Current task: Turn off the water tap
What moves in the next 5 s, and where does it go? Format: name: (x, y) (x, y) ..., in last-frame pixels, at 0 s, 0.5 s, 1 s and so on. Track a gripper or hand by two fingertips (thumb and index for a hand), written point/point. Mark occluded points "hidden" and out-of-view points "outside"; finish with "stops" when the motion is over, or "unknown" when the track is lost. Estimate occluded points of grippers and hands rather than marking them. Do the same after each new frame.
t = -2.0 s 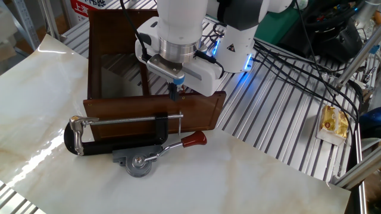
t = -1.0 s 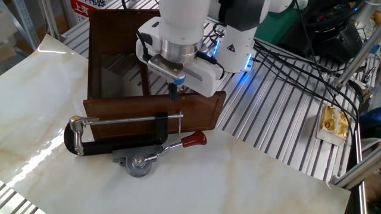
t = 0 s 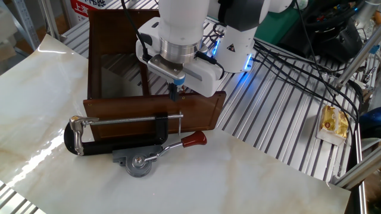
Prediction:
gripper: (174, 98)/(174, 98) (174, 98)/(174, 98) (174, 98)/(174, 98) (174, 98)/(174, 98) (173, 99)/(173, 99) (169, 103)/(169, 103) (162, 107)/(162, 107) (151, 109)/(151, 109) (142, 115)/(142, 115) (137, 118)/(137, 118) (131, 120)/(131, 120)

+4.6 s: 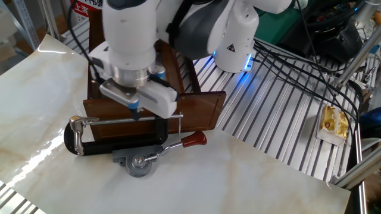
gripper: (136, 118)/(136, 118) (131, 120)/(131, 120) (131, 119)/(131, 119) (133, 118)/(133, 118) (127, 117)/(127, 117) (113, 117)/(113, 117) (108, 118)/(108, 118) (106, 119)/(106, 119) (100, 118)/(100, 118) (101, 118)/(101, 118) (105, 115)/(105, 115)

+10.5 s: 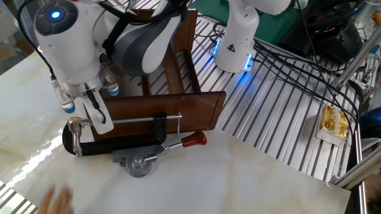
human hand: (72, 210)/(70, 191) (73, 186)/(70, 169) (76, 166)/(72, 153) (77, 162)/(73, 149) (76, 162)/(73, 149) (78, 162)/(73, 149) (78, 162)/(74, 149) (78, 159)/(74, 147) (78, 156)/(74, 145) stops

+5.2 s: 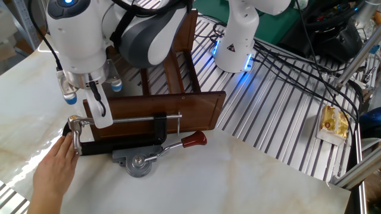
gripper: (100, 115)/(100, 115) (99, 115)/(99, 115) (97, 117)/(97, 117) (95, 119)/(95, 119) (90, 120)/(90, 120) (94, 120)/(94, 120) stops

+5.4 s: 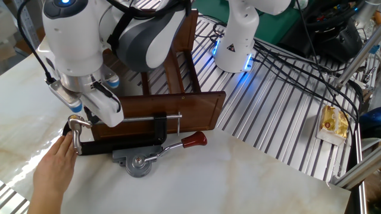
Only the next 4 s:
human hand: (76, 153)/(73, 143) (75, 153)/(73, 143) (75, 153)/(73, 143) (76, 153)/(74, 143) (77, 153)/(74, 144) (78, 154)/(75, 145) (78, 156)/(75, 146) (77, 163)/(74, 149) (74, 182)/(72, 166)
gripper: (94, 121)/(94, 121) (92, 124)/(92, 124) (86, 129)/(86, 129) (80, 133)/(80, 133) (81, 133)/(81, 133) (78, 135)/(78, 135) (74, 137)/(74, 137) (77, 138)/(77, 138) (93, 140)/(93, 140)

